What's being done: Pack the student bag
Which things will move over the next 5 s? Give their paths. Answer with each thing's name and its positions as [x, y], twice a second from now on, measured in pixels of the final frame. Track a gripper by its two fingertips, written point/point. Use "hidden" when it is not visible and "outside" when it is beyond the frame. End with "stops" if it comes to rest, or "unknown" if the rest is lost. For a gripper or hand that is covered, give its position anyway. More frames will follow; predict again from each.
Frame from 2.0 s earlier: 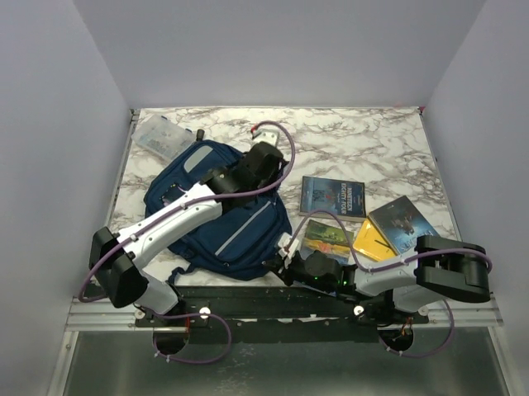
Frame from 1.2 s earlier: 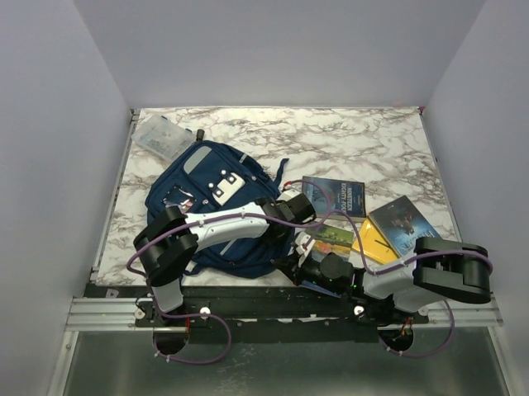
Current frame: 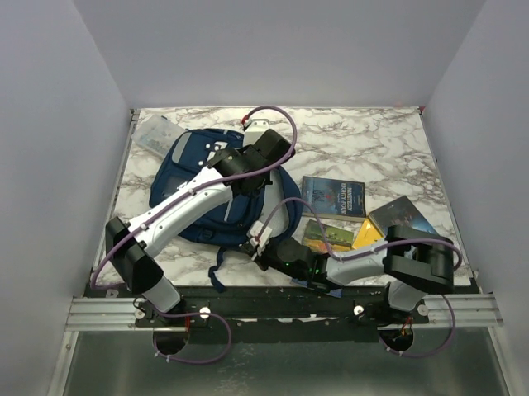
navy blue backpack: [224, 190] [223, 193] [220, 200] [217, 206] stops
Animal Farm book: [324, 259] [324, 259] [324, 259] [324, 259] [324, 259] [324, 259] [324, 259] [323, 258] [325, 259] [320, 251] [301, 223]
robot's left gripper: [255, 175]/[255, 175] [248, 185]/[248, 185] [246, 197]/[246, 197] [251, 212]/[251, 212] [252, 218]/[274, 225] [286, 250]/[307, 252] [294, 248]/[317, 245] [303, 250]/[319, 244] [304, 255]/[308, 254] [310, 246]/[310, 246] [290, 212]/[290, 212]
robot's right gripper: [242, 248]/[242, 248] [223, 272]/[226, 260] [262, 257]/[279, 234] [320, 226]/[343, 235] [328, 246]/[353, 259] [326, 253]/[352, 264] [324, 249]/[348, 261] [324, 248]/[347, 260] [324, 248]/[347, 259] [323, 247]/[346, 258] [309, 234]/[327, 244]

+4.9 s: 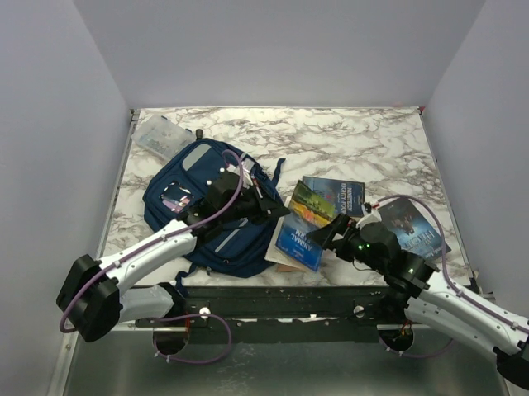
Animal Farm book: [303, 226] [293, 204] [284, 182] [250, 173] [234, 184] [227, 190] [219, 169] [231, 164] [280, 162] [341, 189] [355, 195]
robot's left gripper: [289, 210]/[289, 210] [288, 192]/[288, 192] [263, 188]/[272, 183] [217, 207]/[236, 202] [222, 211]/[229, 208] [223, 207]/[223, 208] [214, 184]/[214, 184] [216, 178]/[216, 178] [227, 214]/[239, 206] [255, 238]/[277, 239] [267, 229]/[285, 234]
robot's right gripper: [309, 233]/[326, 242] [306, 224]/[311, 231] [304, 197]/[304, 197] [273, 184]/[273, 184] [262, 190]/[262, 190] [260, 194]/[260, 194] [241, 207]/[241, 209] [233, 186]/[233, 187] [282, 178]/[283, 179] [342, 207]/[342, 207] [356, 214]/[357, 214]

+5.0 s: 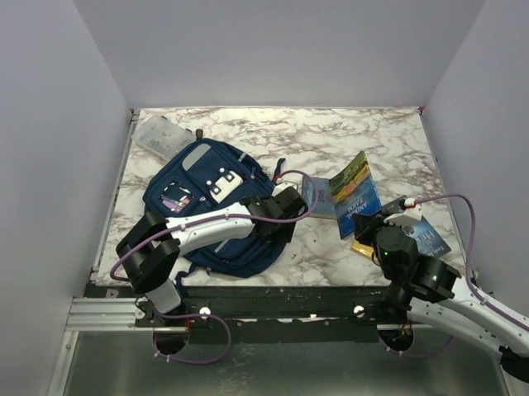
navy blue backpack: [217, 209] [217, 209] [216, 206] [218, 206] [229, 218] [234, 220] [235, 223] [220, 218] [215, 218] stops
Animal Farm book: [355, 196] [353, 198] [333, 211] [289, 229] [251, 233] hidden hidden hidden hidden hidden hidden
robot's left gripper: [267, 229]/[285, 234] [268, 229]/[277, 232] [264, 213]/[264, 213] [249, 193]/[249, 193] [248, 194]/[248, 194] [254, 196]/[254, 196] [252, 201]/[252, 201] [257, 218]/[257, 218] [261, 232]/[270, 233] [271, 220]/[289, 227] [278, 198]/[295, 213]
robot's right gripper: [356, 214]/[357, 214] [354, 216]/[355, 216] [339, 228]/[339, 229] [302, 243]/[302, 244] [261, 236]/[261, 236] [236, 204]/[241, 208] [249, 222]/[261, 222] [313, 195]/[336, 197] [343, 194]/[364, 206] [414, 192]/[427, 217] [455, 235]/[452, 264]

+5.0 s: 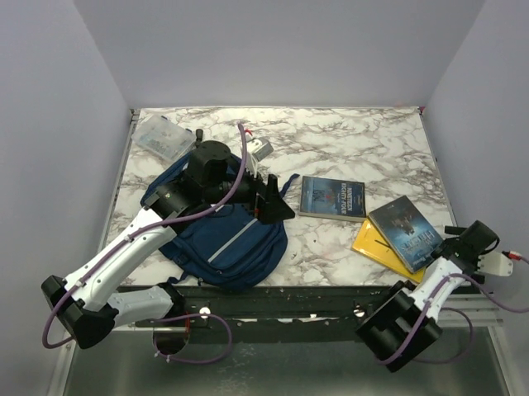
dark blue illustrated book: [409, 232] [407, 231] [399, 217] [392, 187] [379, 171] [362, 170] [355, 167] [356, 171] [355, 171] [348, 189] [321, 214]
Nineteen Eighty-Four book: [332, 198] [332, 198] [325, 195] [320, 192] [316, 191] [304, 191] stops
robot's left gripper: [278, 198]/[295, 214] [271, 208]/[288, 223] [270, 206]/[287, 222] [258, 196]/[278, 206] [239, 185]/[262, 189] [241, 186]/[263, 188] [242, 186]/[263, 189] [263, 207]/[281, 213] [266, 232]/[281, 241] [269, 236]/[269, 236] [254, 198]/[254, 198]
robot's right gripper: [455, 236]/[452, 265] [437, 233]/[433, 259] [429, 230]/[429, 237] [424, 177]/[425, 180] [406, 155]/[408, 158] [384, 151]/[388, 154] [359, 151]/[365, 154] [367, 163]/[371, 165] [369, 156]/[372, 158] [360, 176]/[363, 177] [339, 201]/[341, 203]

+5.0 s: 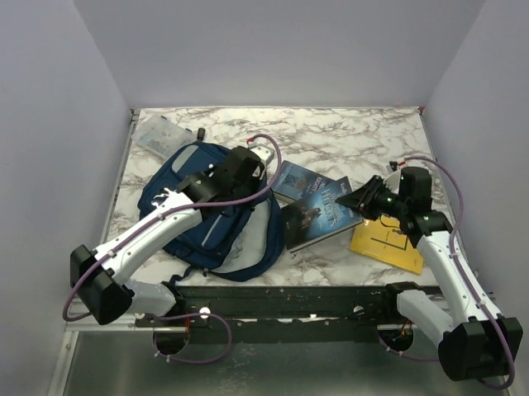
navy blue backpack: [212, 212] [219, 212] [220, 212] [221, 213] [221, 213] [219, 213] [210, 215] [203, 216] stops
dark blue illustrated book: [321, 215] [270, 219] hidden hidden hidden hidden hidden hidden hidden hidden hidden
robot's left gripper: [254, 199]/[254, 199] [256, 189]/[256, 189] [251, 188]/[251, 188] [249, 187]/[249, 187] [249, 185]/[249, 185] [251, 188]/[251, 188] [257, 213]/[257, 213] [265, 218]/[288, 222] [294, 209]/[316, 205] [291, 212]/[309, 196] [299, 206]/[304, 199]
robot's right gripper: [339, 200]/[341, 203] [288, 205]/[290, 206] [256, 190]/[257, 192] [234, 215]/[243, 217] [222, 212]/[233, 212] [248, 217]/[267, 213] [318, 184]/[339, 190] [333, 174]/[349, 185] [328, 174]/[343, 182] [328, 176]/[340, 182] [330, 182]/[338, 187]

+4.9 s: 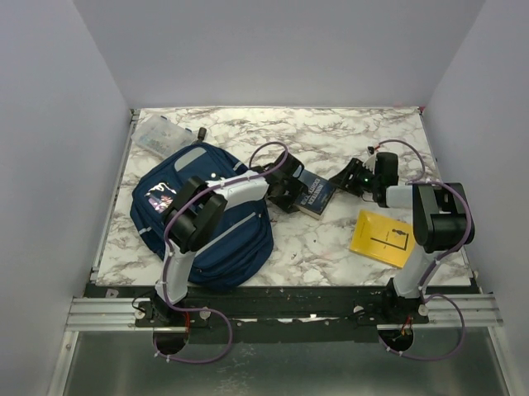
Nineteen Eighty-Four book: [302, 189] [308, 185] [312, 186] [315, 191] [324, 181] [322, 186] [319, 189] [317, 191] [315, 195] [311, 205] [304, 209]
robot's left gripper: [298, 207]/[307, 195] [305, 197]/[305, 197] [309, 190]/[309, 190] [310, 197]/[311, 194] [292, 209]/[308, 200] [261, 243]/[275, 247] [254, 246]/[265, 250] [246, 245]/[261, 250] [252, 247]/[252, 247] [246, 217]/[246, 217] [241, 209]/[241, 209]
robot's right gripper: [329, 181]/[337, 186] [333, 180]/[345, 190] [337, 183]/[341, 200] [325, 188]/[327, 201] [334, 186]/[335, 188] [331, 188]/[333, 189] [332, 191]/[334, 192] [328, 192]/[330, 194] [327, 196]/[329, 197] [322, 206]/[324, 207] [323, 209]/[324, 210]

